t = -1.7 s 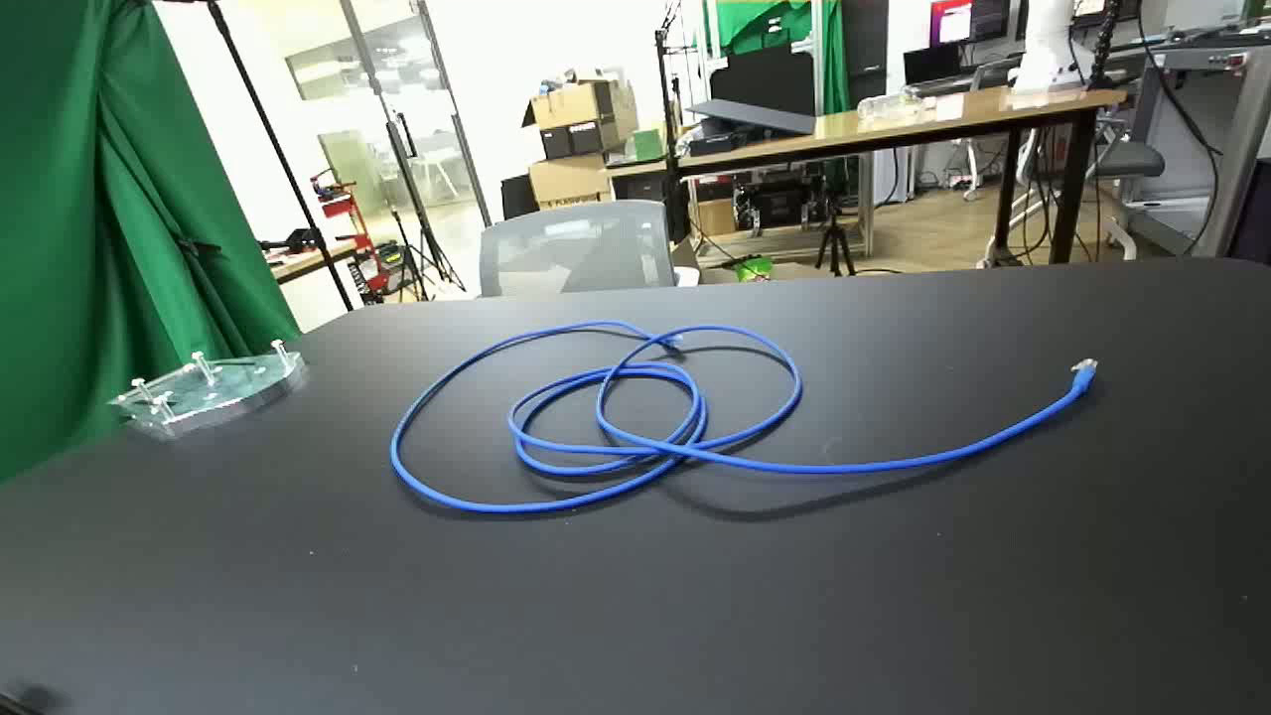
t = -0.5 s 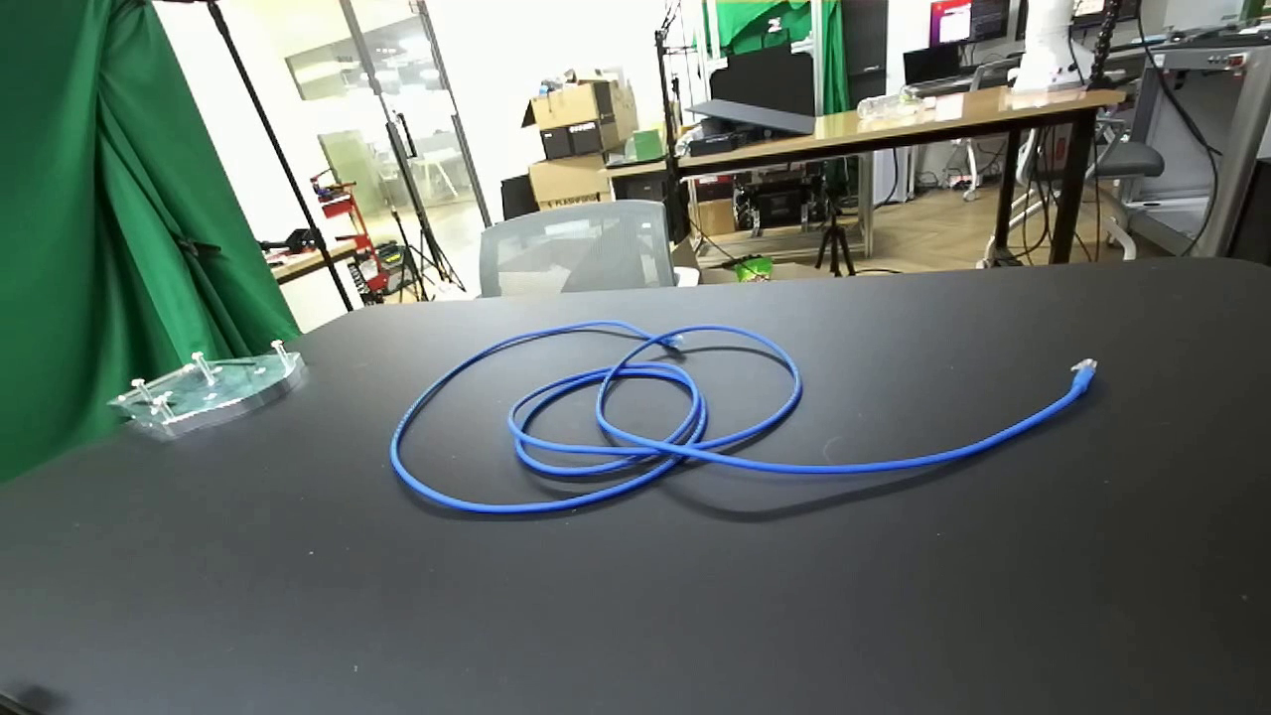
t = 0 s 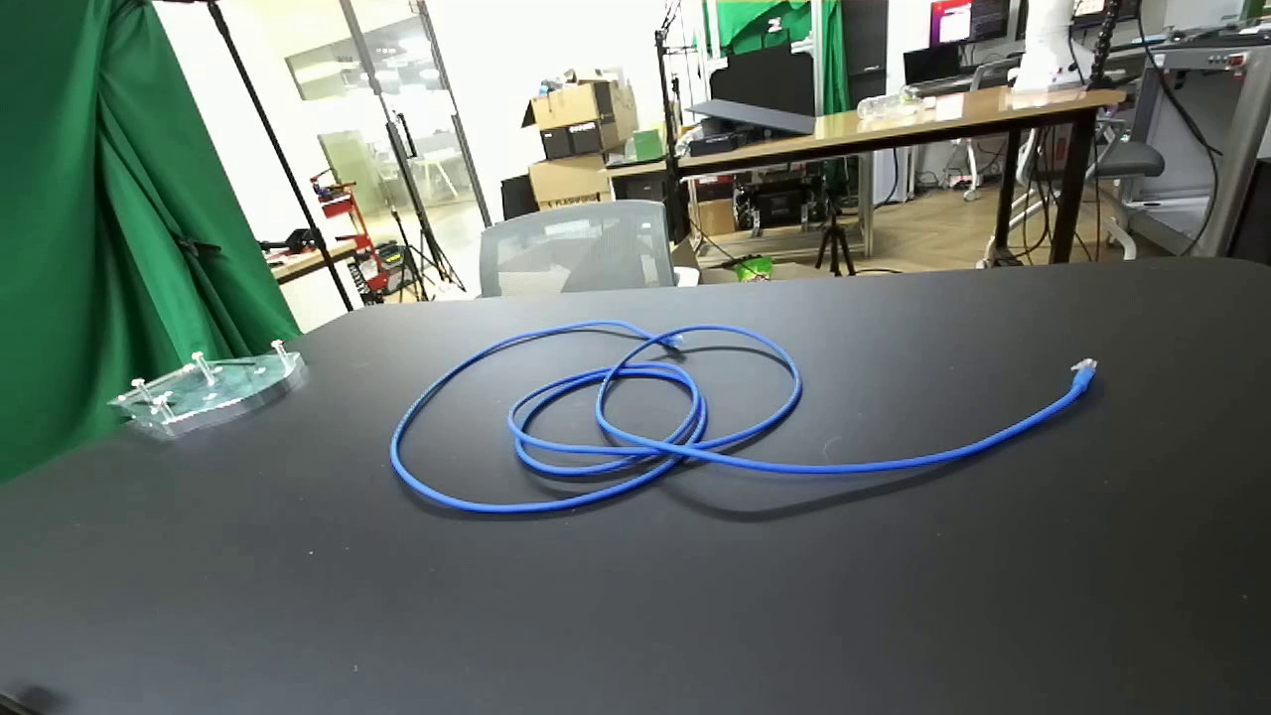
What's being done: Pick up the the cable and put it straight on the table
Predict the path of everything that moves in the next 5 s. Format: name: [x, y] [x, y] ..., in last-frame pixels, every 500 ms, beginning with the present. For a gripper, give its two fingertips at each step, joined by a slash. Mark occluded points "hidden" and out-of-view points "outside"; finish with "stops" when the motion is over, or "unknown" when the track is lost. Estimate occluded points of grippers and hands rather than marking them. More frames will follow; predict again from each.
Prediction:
gripper: outside outside/[416, 13] [654, 61]/[530, 87] [700, 178]/[595, 191] [672, 228]/[582, 237] [684, 232]/[596, 239] [722, 307]/[642, 305] [711, 331]/[638, 328] [683, 345]/[623, 342] [656, 357]/[632, 355] [629, 351]/[625, 351]

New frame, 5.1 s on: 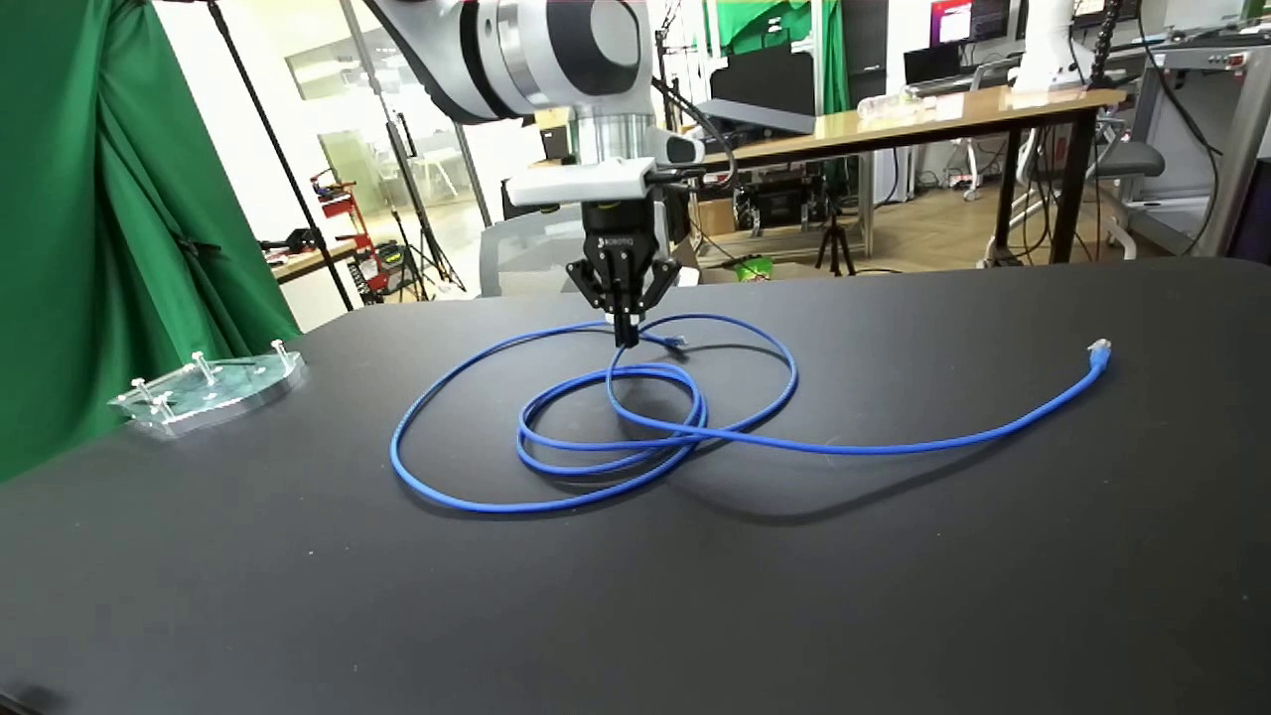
blue ethernet cable: [677, 415] [685, 404] [705, 395] [760, 399] [815, 403] [848, 439] [875, 478] [878, 492] stops
gripper: [628, 348]/[623, 347] [627, 290]/[622, 290] [688, 248]/[682, 248] [759, 224]/[753, 225] [849, 228]/[841, 228] [933, 287]/[925, 285] [1018, 348]/[1010, 343] [1067, 369]/[1022, 342] [996, 281]/[907, 241] [781, 223]/[696, 202] [703, 267]/[615, 245]

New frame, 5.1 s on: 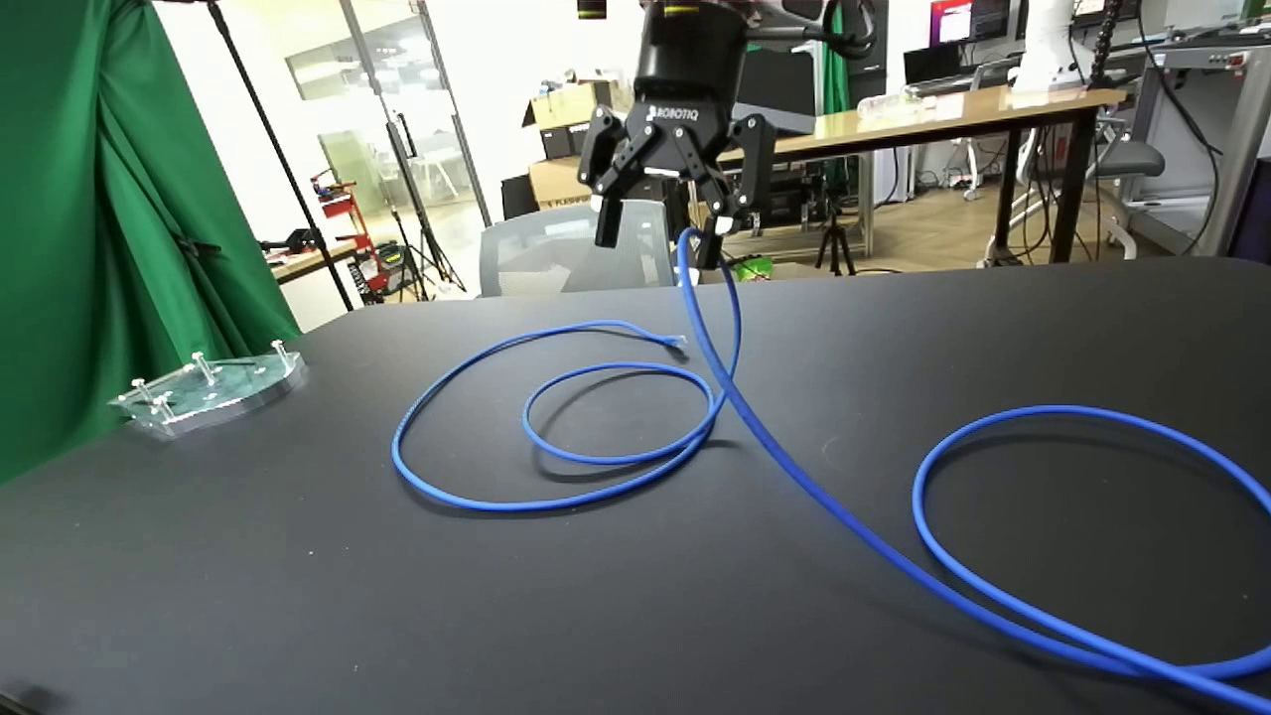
blue ethernet cable: [878, 500] [878, 500] [882, 497] [899, 468] [903, 417] [865, 404] [827, 391] [814, 386] stops
gripper: [698, 271]/[606, 249] [700, 261]/[610, 252] [717, 288]/[686, 286] [792, 254]/[788, 254] [825, 194]/[821, 194] [731, 206]/[728, 206] [635, 230]/[633, 231] [646, 251]/[636, 253] [656, 245]/[604, 256] [601, 218]/[514, 231] [613, 227]/[525, 248]

